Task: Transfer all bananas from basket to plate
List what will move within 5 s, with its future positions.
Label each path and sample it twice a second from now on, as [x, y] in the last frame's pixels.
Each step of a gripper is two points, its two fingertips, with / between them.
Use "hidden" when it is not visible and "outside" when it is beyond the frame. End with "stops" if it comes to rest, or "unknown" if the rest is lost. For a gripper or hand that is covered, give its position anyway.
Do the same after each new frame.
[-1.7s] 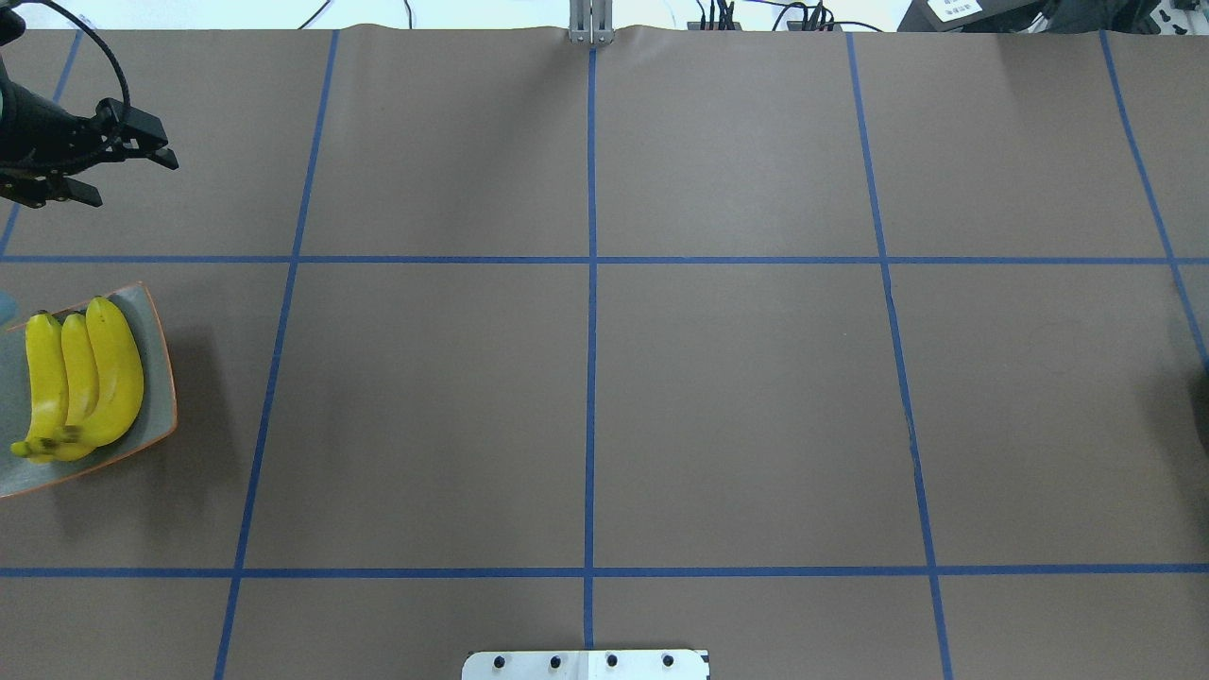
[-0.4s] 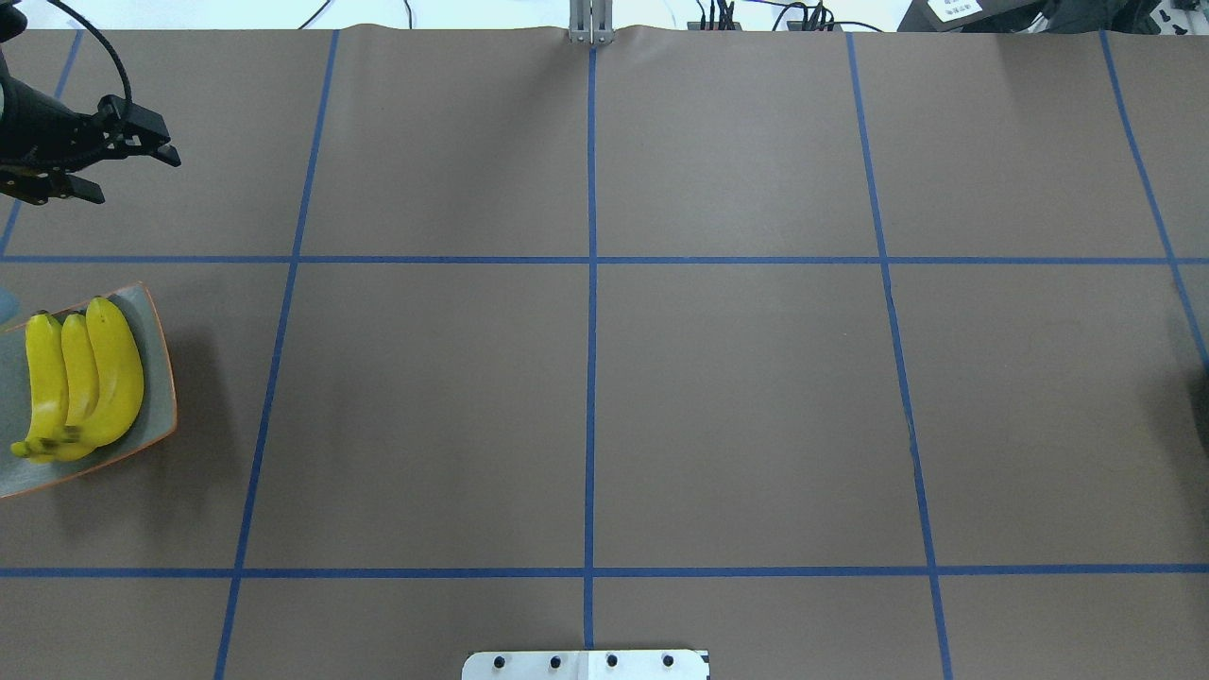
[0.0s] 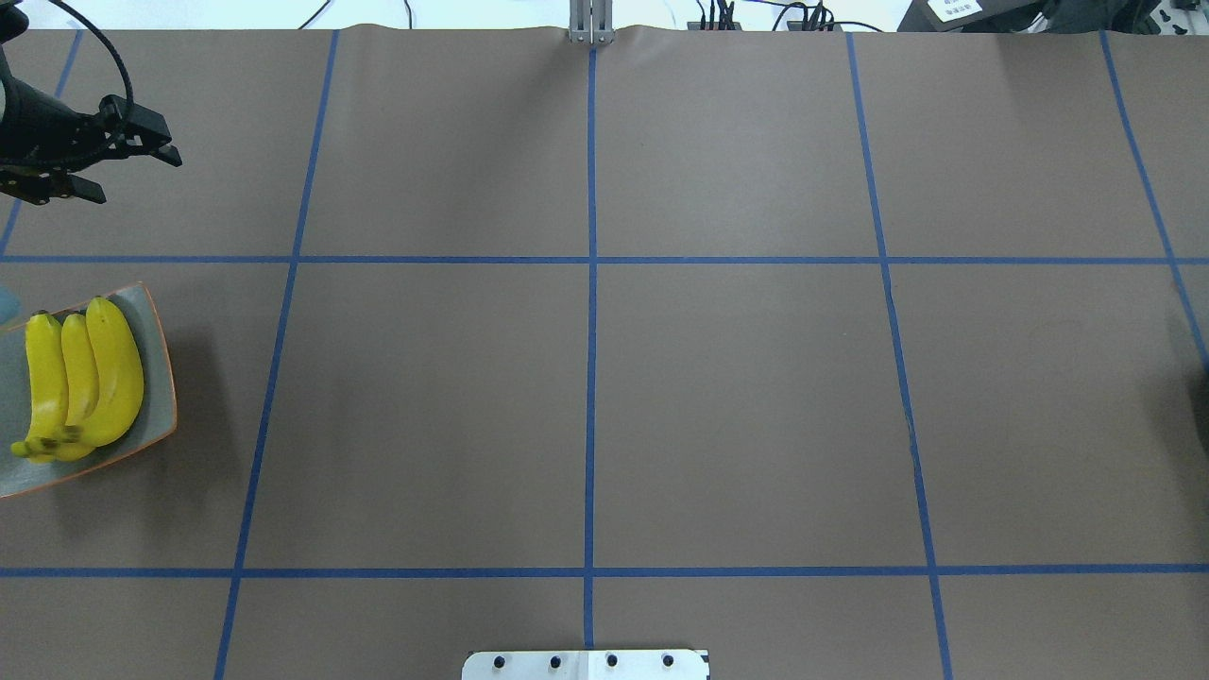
yellow banana: hidden hidden hidden hidden hidden hidden hidden hidden [1081, 124] [914, 166] [752, 220]
robot's left gripper: [105, 193]/[176, 160] [106, 194]/[177, 161] [106, 193]/[177, 160] [106, 192]/[177, 159] [106, 192]/[177, 159] [106, 194]/[177, 161] [107, 195]/[177, 162] [119, 199]/[187, 168] [162, 204]/[229, 174] [316, 203]/[380, 175] [445, 230]/[501, 195]
robot's right gripper: outside outside outside outside outside outside outside outside [1098, 186]/[1129, 182] [903, 211]/[933, 209] [756, 282]/[784, 280]

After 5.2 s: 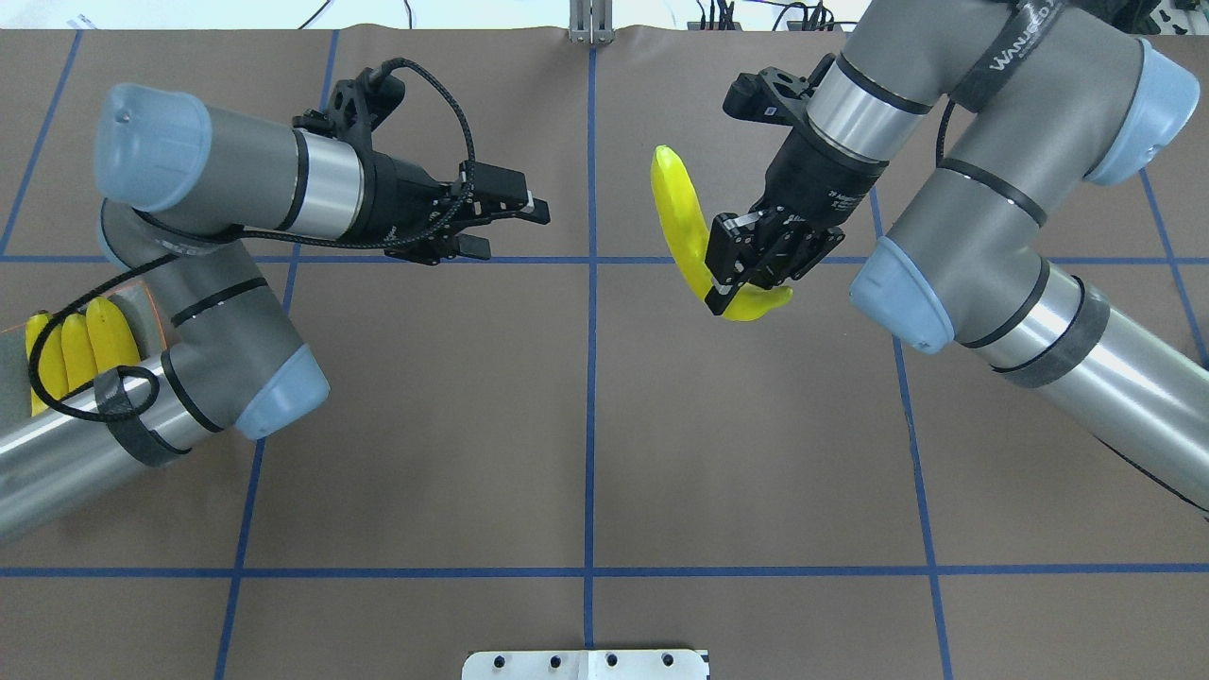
yellow banana: [701, 242] [651, 281] [646, 287] [645, 288] [641, 292] [640, 293] [640, 298] [639, 302] [630, 304] [618, 306] [543, 296]
robot's left gripper: [490, 248]/[544, 215] [566, 299]/[616, 263] [598, 316]/[648, 279] [611, 317]/[662, 280] [624, 314]/[671, 281] [638, 309]/[668, 288] [646, 315]/[666, 298] [646, 316]/[666, 299] [639, 318]/[660, 302] [624, 322]/[644, 307] [578, 307]/[598, 292]
robot's right gripper: [717, 311]/[745, 308] [664, 350]/[692, 347] [657, 355]/[686, 353] [656, 356]/[685, 354] [652, 362]/[681, 360] [650, 363]/[679, 361] [649, 366]/[680, 363] [627, 358]/[699, 357] [631, 341]/[707, 345] [698, 261]/[772, 278] [820, 154]/[892, 171]

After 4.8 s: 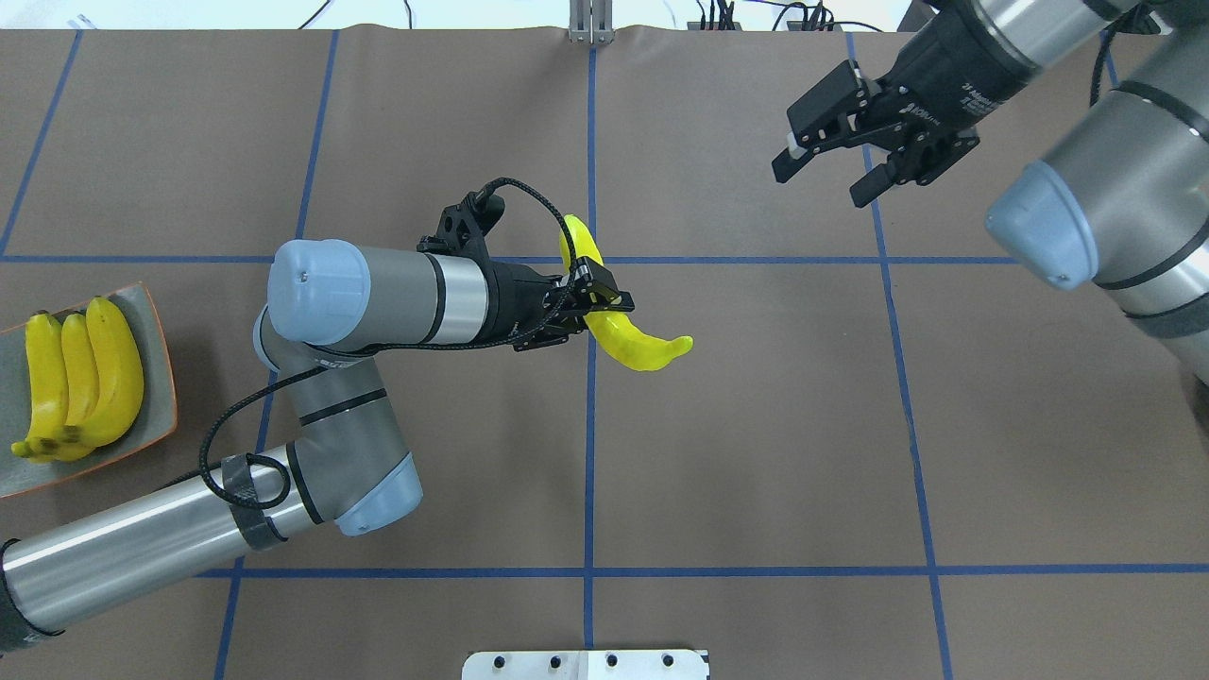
yellow banana: [610, 308] [433, 276] [250, 250] [69, 292] [14, 387] [3, 426] [6, 426] [12, 415] [18, 405] [15, 399] [11, 395]
robot's left gripper: [609, 317]/[629, 302] [469, 284]/[488, 270] [263, 266]/[282, 252] [86, 306]/[106, 292] outside/[9, 350] outside outside outside/[16, 395] [2, 402]/[26, 396] outside/[34, 384] outside/[43, 353]
robot's right gripper: [778, 179]/[850, 201] [887, 164]/[960, 165] [951, 204]/[1022, 194] [969, 220]/[1040, 211] [973, 225]/[1044, 216] [977, 229]/[1048, 221] [976, 230]/[1047, 222] [977, 230]/[1049, 222] [977, 230]/[1049, 222] [977, 231]/[1048, 223] [992, 234]/[1064, 226]

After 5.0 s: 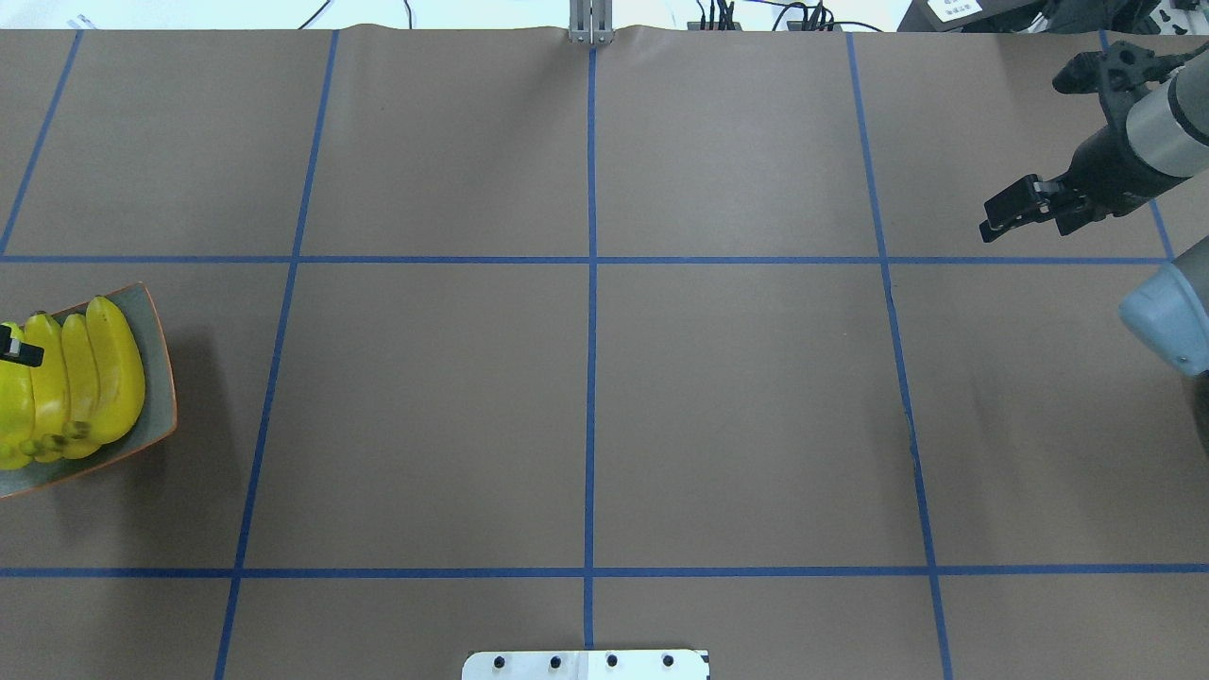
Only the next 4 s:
robot's left gripper: outside/[42, 358] outside/[23, 283] outside outside outside outside stops
robot's right gripper: [989, 234]/[1060, 226] [1081, 239]/[1154, 228] outside outside outside outside stops

